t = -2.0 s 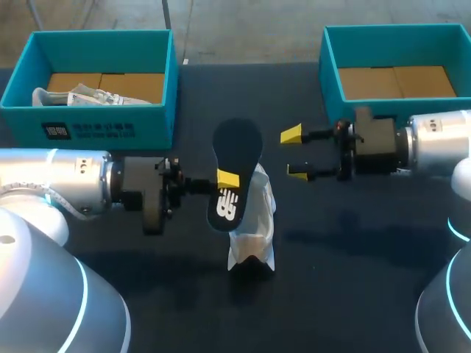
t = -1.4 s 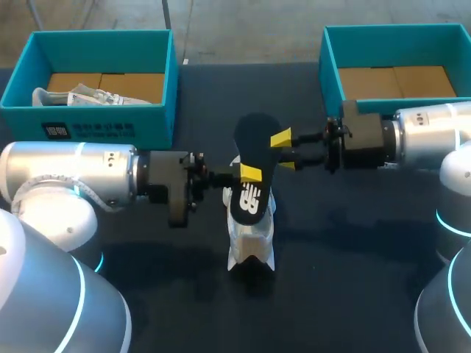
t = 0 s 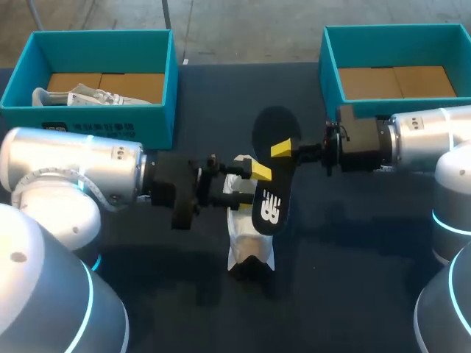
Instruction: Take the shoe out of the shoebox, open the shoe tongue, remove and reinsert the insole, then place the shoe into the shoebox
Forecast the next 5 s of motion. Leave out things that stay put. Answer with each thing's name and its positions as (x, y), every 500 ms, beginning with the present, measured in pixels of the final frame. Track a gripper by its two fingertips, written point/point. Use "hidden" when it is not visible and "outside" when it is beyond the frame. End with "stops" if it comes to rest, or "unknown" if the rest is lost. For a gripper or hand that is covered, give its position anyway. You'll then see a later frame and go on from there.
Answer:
black insole: (274, 168) (275, 176) (272, 183) (270, 184) (268, 182) (267, 180) (265, 182) (262, 184) (261, 184) (259, 183) (263, 180)
robot's left gripper: (269, 178)/(260, 200) (252, 169)/(232, 201) (247, 142)/(215, 177) (253, 130)/(210, 159) (264, 135)/(214, 152) (266, 134)/(215, 144) (272, 132)/(222, 135) (280, 125)/(232, 128) (284, 120)/(235, 123) (286, 106)/(236, 108) (286, 98)/(235, 108)
robot's right gripper: (271, 156)/(271, 157) (271, 164)/(272, 165) (269, 170)/(270, 171) (265, 171)/(265, 172) (263, 170)/(264, 171) (261, 168)/(262, 169) (261, 169)/(261, 170) (257, 172)/(257, 173) (256, 171)/(256, 172) (254, 171)/(254, 172) (256, 167)/(257, 169)

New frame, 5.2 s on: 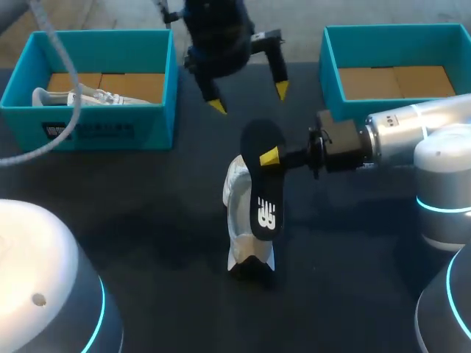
black insole: (265, 178) (273, 177) (280, 177) (285, 166) (286, 161) (287, 156) (286, 157) (282, 161) (280, 164) (277, 166) (274, 167)
robot's left gripper: (277, 97)/(227, 111) (251, 102)/(207, 124) (241, 104)/(204, 134) (239, 99)/(209, 130) (234, 108)/(212, 141) (235, 117)/(222, 150) (241, 126)/(236, 152) (255, 134)/(251, 150) (259, 135)/(256, 147) (263, 132)/(261, 141) (271, 132)/(269, 140)
robot's right gripper: (261, 165)/(261, 166) (269, 164)/(270, 165) (275, 165)/(275, 166) (280, 153)/(280, 154) (286, 138)/(286, 140) (285, 137)/(285, 138) (280, 146)/(280, 147) (277, 149)/(277, 150) (274, 146)/(274, 148) (272, 147)/(272, 148) (269, 151)/(269, 152)

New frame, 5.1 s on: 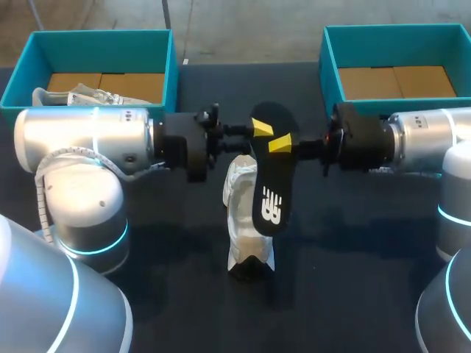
black insole: (274, 168) (274, 170) (270, 174) (266, 178) (262, 181) (258, 185) (258, 185) (255, 184) (238, 185) (227, 199) (227, 214)
robot's left gripper: (272, 133)/(270, 140) (274, 138)/(274, 141) (272, 143)/(272, 146) (266, 150)/(266, 153) (264, 153)/(264, 156) (264, 154)/(264, 157) (264, 154)/(264, 157) (261, 153)/(261, 157) (247, 161)/(248, 165) (239, 179)/(240, 183) (239, 196)/(239, 200)
robot's right gripper: (269, 151)/(269, 152) (269, 151)/(269, 152) (281, 142)/(282, 159) (300, 147)/(308, 162) (309, 151)/(319, 156) (309, 152)/(319, 157) (309, 152)/(319, 157) (313, 159)/(320, 149) (310, 164)/(317, 149) (315, 177)/(321, 149) (320, 213)/(320, 171)

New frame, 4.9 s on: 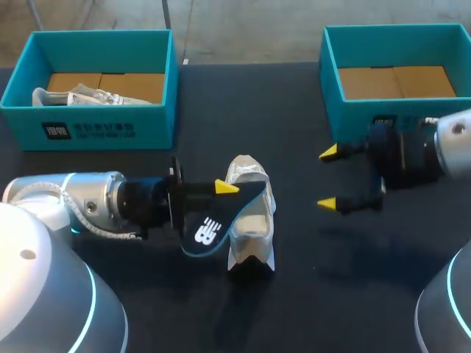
black insole: (225, 211) (233, 224) (233, 229) (233, 229) (234, 229) (235, 233) (238, 235) (241, 236) (242, 237) stops
robot's left gripper: (238, 193)/(238, 196) (242, 206)/(243, 209) (239, 211)/(240, 214) (238, 216)/(238, 219) (239, 214)/(240, 217) (240, 215)/(240, 218) (243, 222)/(243, 225) stops
robot's right gripper: (321, 205)/(322, 164) (318, 228)/(313, 185) (307, 225)/(302, 183) (309, 230)/(301, 187) (301, 229)/(296, 187) (301, 231)/(295, 190) (305, 231)/(299, 191) stops

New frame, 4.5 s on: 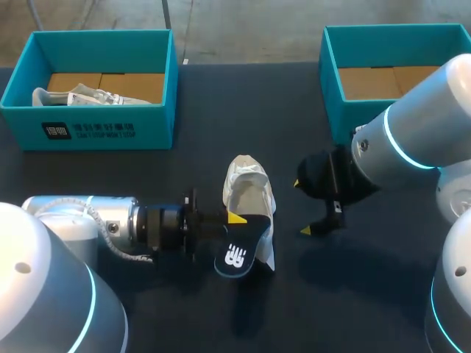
black insole: (244, 238) (245, 236) (247, 232) (247, 230) (248, 227) (249, 227) (248, 224) (249, 218) (249, 222) (249, 219) (248, 214)
robot's left gripper: (246, 224)/(246, 227) (247, 222)/(247, 224) (249, 218)/(249, 220) (250, 215)/(250, 220) (251, 212)/(251, 218) (254, 217)/(254, 222) (253, 221)/(253, 224) (254, 218)/(254, 221) (255, 213)/(255, 223) (259, 213)/(258, 222) (257, 219)/(257, 222)

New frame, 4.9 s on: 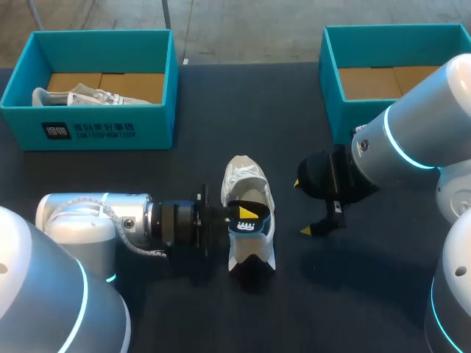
black insole: (248, 215) (248, 213) (249, 210) (249, 210) (248, 208) stops
robot's left gripper: (258, 219)/(258, 222) (256, 218)/(256, 221) (259, 208)/(259, 223) (252, 213)/(252, 226) (244, 224)/(244, 226) (241, 221)/(241, 223) (246, 215)/(246, 217) (246, 207)/(246, 221) (247, 224)/(246, 226) (244, 216)/(243, 217) (249, 210)/(249, 222)

